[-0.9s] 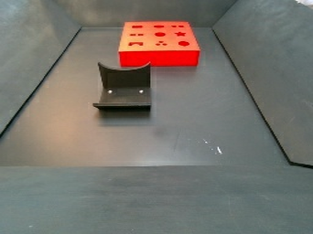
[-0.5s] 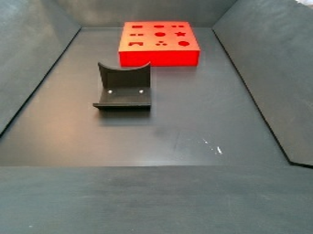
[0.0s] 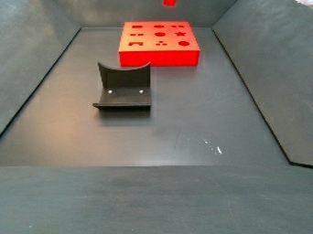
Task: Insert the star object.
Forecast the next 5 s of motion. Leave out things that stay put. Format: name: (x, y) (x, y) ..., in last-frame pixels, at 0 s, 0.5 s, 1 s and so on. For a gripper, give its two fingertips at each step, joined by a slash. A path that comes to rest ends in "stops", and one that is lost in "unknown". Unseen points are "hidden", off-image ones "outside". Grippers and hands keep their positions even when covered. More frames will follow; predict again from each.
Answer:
red star peg: (170, 2) (173, 10) (176, 12) (181, 17) (183, 18) (182, 20) (182, 23) (182, 27) (183, 30) stops
robot gripper: outside (168, 1)/(180, 1) (172, 6)/(183, 6) (178, 13)/(188, 13) (179, 15)/(190, 15) (178, 19)/(189, 19) (178, 23)/(189, 23) (179, 28)/(189, 27) (179, 31)/(189, 30) stops

